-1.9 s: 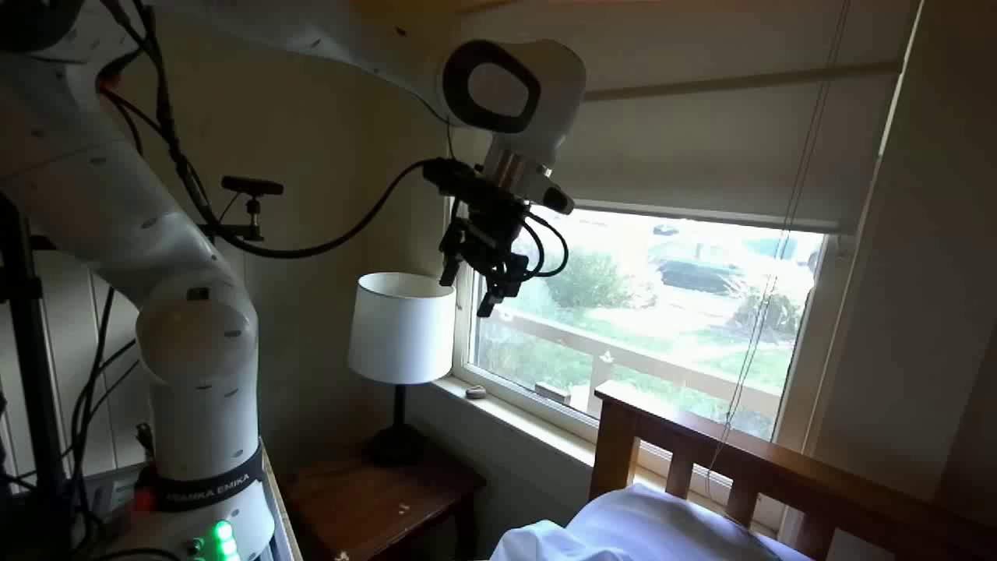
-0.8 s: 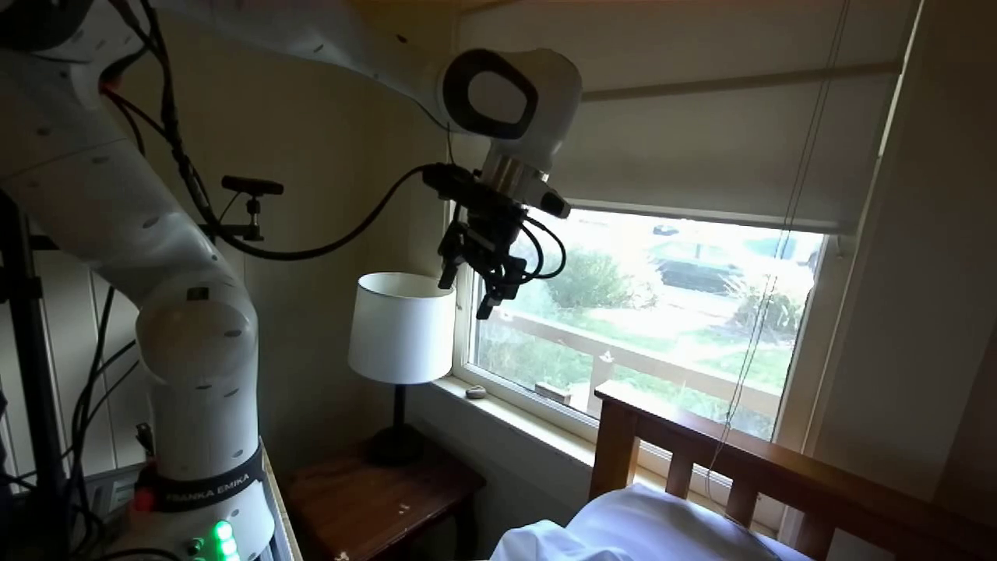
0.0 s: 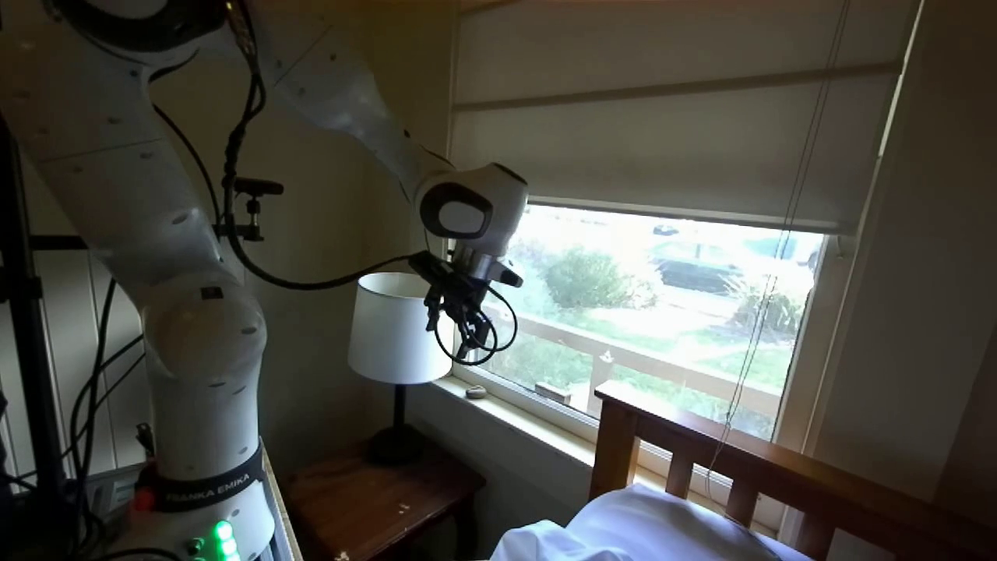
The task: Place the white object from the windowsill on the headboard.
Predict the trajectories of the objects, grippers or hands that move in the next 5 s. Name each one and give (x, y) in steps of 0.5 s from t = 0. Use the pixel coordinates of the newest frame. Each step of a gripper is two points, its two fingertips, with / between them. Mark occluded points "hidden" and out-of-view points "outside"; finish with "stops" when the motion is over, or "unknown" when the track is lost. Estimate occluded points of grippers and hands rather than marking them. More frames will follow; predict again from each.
gripper: (460, 358)/(433, 332) (456, 364)/(429, 338) (470, 358)/(444, 339) (471, 360)/(445, 341) (452, 361)/(427, 343) (453, 363)/(431, 347) (472, 379)/(451, 362) (476, 383)/(463, 362) (482, 390)/(468, 369) (488, 399)/(476, 378) (482, 395)/(468, 372)

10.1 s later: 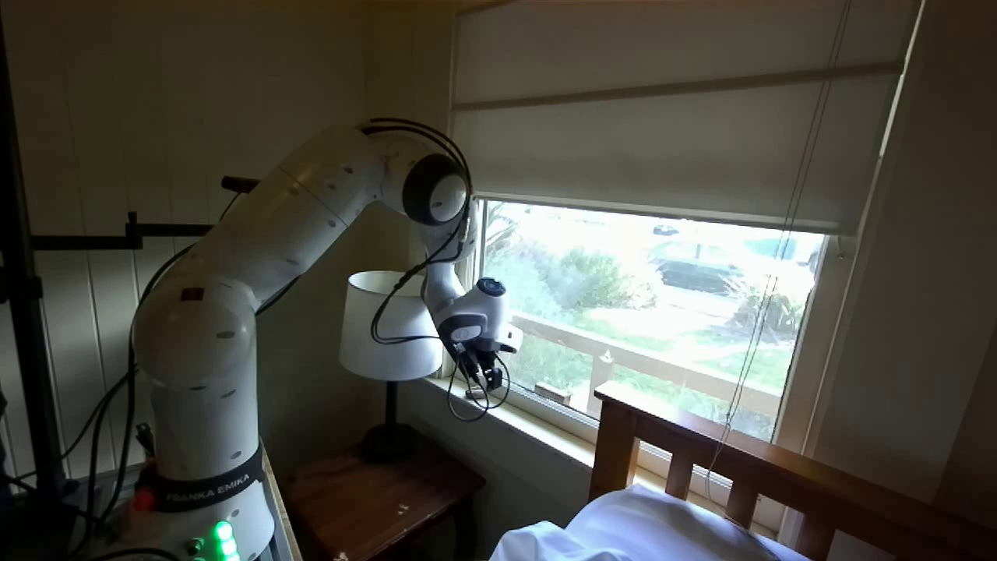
small white object: (475, 393) (475, 393) (475, 393) (475, 393) (475, 393) (475, 393) (475, 393) (478, 391) (481, 390) (513, 396) (538, 401)
gripper: (489, 388)/(474, 366) (499, 384)/(483, 362) (497, 395)/(479, 373) (497, 402)/(480, 380) (490, 399)/(473, 377) (483, 400)/(467, 378) (483, 396)/(468, 374) (482, 393)/(473, 381) (485, 393)/(478, 384) (521, 407)/(514, 398) (539, 412)/(531, 403)

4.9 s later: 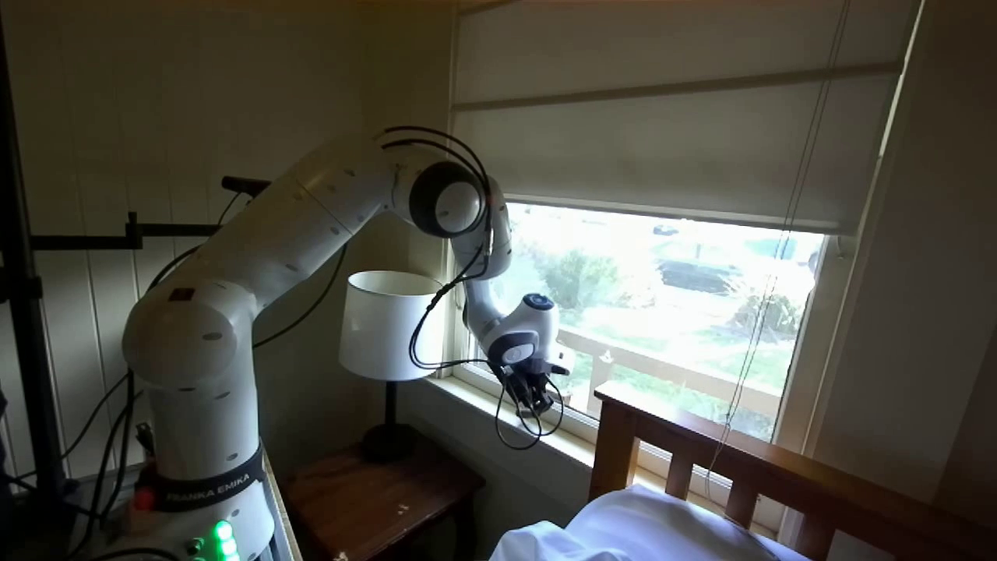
small white object: (533, 400) (550, 402) (551, 400) (558, 392) (565, 383) (570, 370) (568, 340) (571, 313) (633, 320) (713, 346) (748, 383)
gripper: (535, 414)/(528, 405) (554, 410)/(547, 400) (548, 410)/(542, 397) (574, 401)/(571, 385) (585, 396)/(586, 379) (564, 376)/(566, 360) (553, 326)/(553, 310) (567, 319)/(566, 302) (642, 323)/(639, 306) (729, 353)/(719, 336) (762, 390)/(748, 372)

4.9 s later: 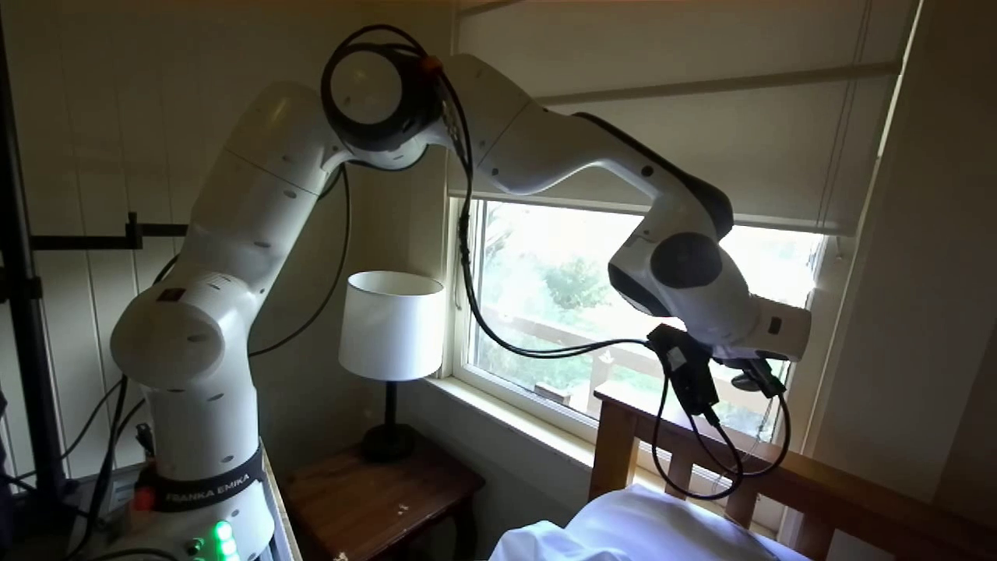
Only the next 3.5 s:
small white object: (748, 382) (749, 392) (732, 413) (720, 424) stops
gripper: (765, 388)/(751, 370) (760, 399)/(744, 380) (743, 419)/(729, 400) (732, 436)/(720, 417) (727, 434)/(717, 414) (760, 435)/(734, 391) (799, 394)/(750, 354) (804, 348)/(748, 307)

